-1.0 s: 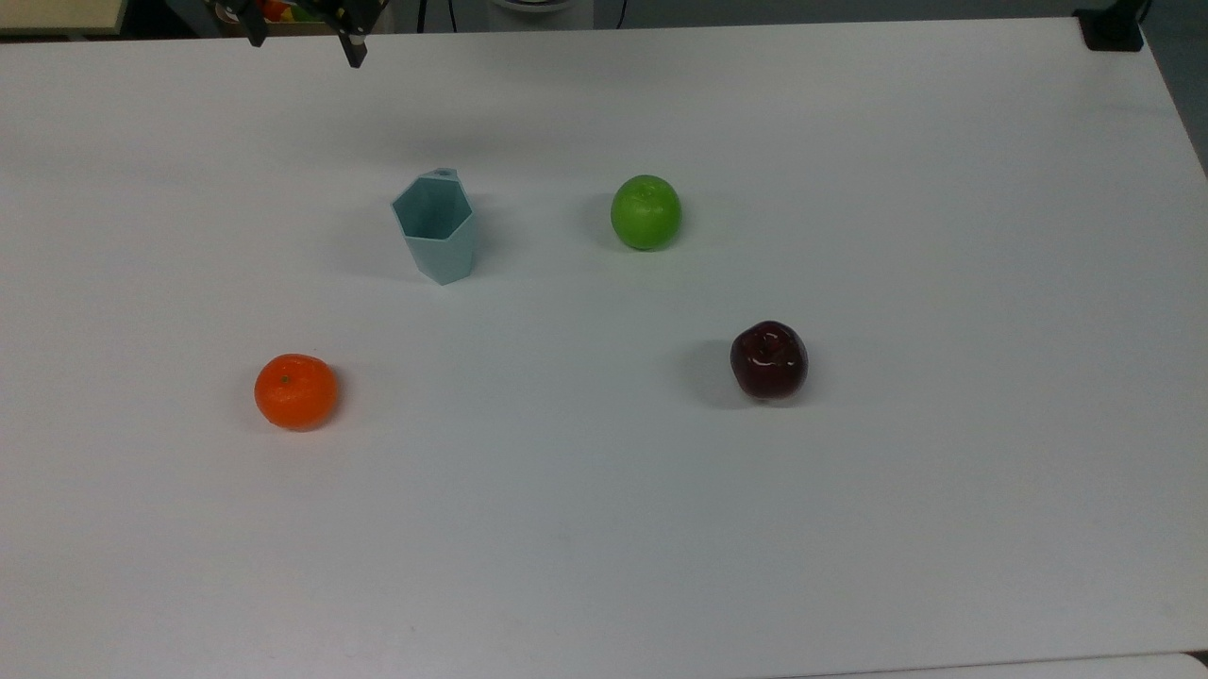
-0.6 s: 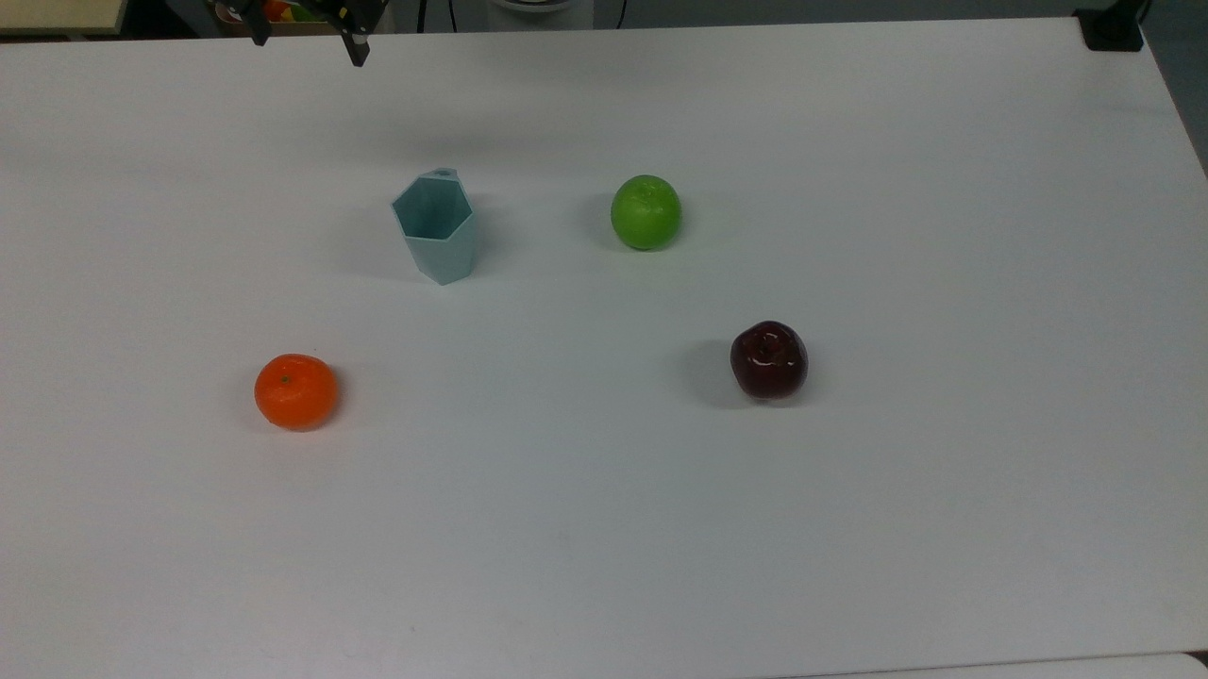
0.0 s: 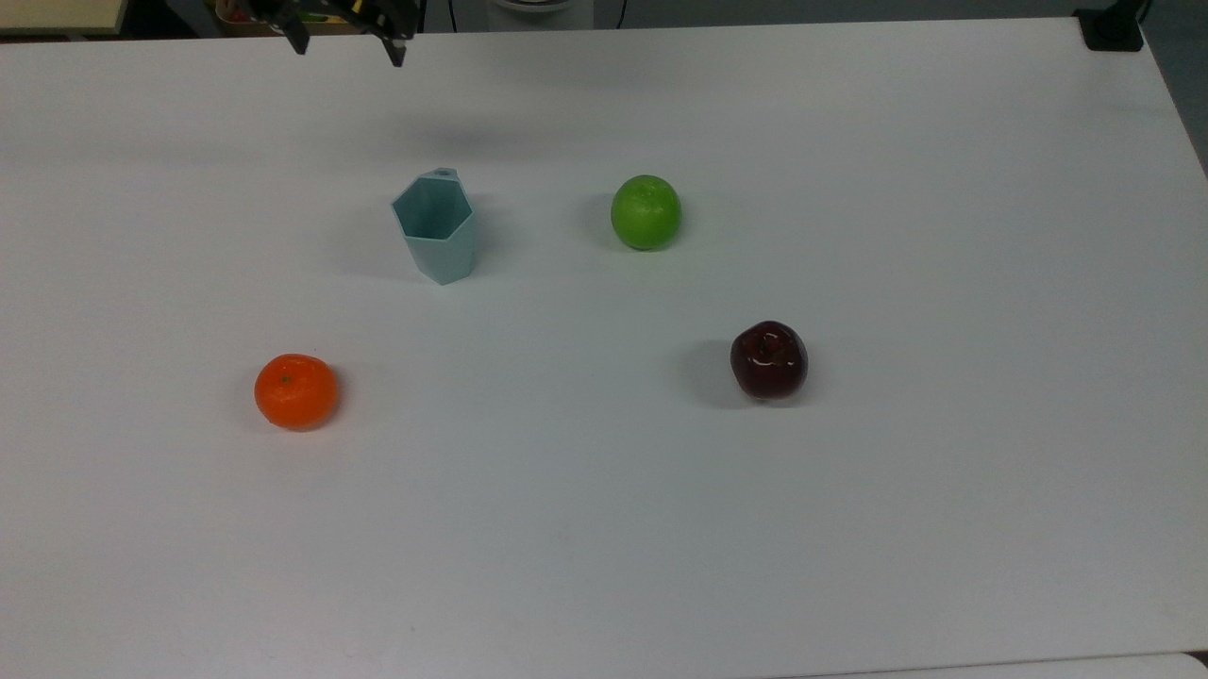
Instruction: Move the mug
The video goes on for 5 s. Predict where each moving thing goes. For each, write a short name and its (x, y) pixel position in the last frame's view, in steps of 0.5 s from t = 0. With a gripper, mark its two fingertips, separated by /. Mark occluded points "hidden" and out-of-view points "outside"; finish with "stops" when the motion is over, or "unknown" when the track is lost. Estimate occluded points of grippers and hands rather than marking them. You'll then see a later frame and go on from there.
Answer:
teal hexagonal mug: (436, 226) (436, 226) (436, 226) (436, 226) (438, 226) (451, 234) (450, 234) (424, 222) (315, 213) (214, 222) (194, 245)
gripper: (310, 50)/(398, 61) (388, 104)/(470, 108) (402, 141)/(484, 144) (415, 173)/(494, 175) (439, 188)/(488, 189) (454, 191)/(476, 192) (455, 191)/(474, 192) (443, 182)/(462, 183) (340, 165)/(360, 168) (229, 186)/(248, 191) (217, 214)/(235, 219)

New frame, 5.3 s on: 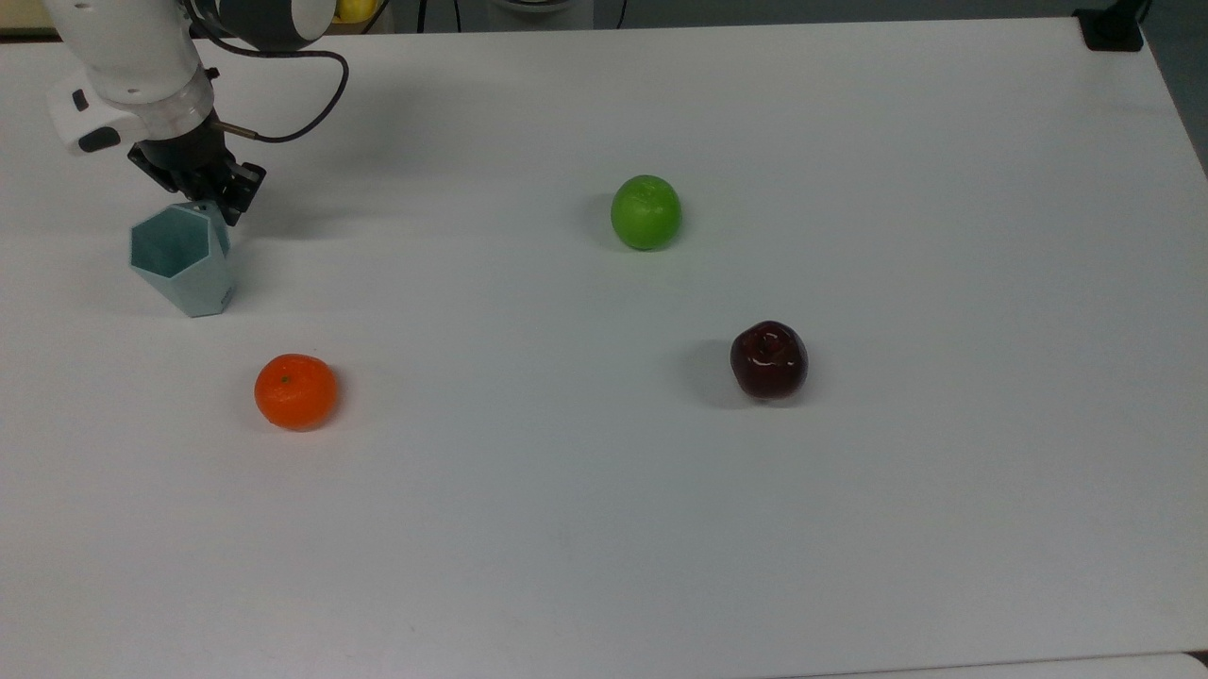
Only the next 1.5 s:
gripper: (217, 214)/(235, 219) (207, 212)/(248, 223) (183, 200)/(259, 222) (234, 80)/(324, 103)

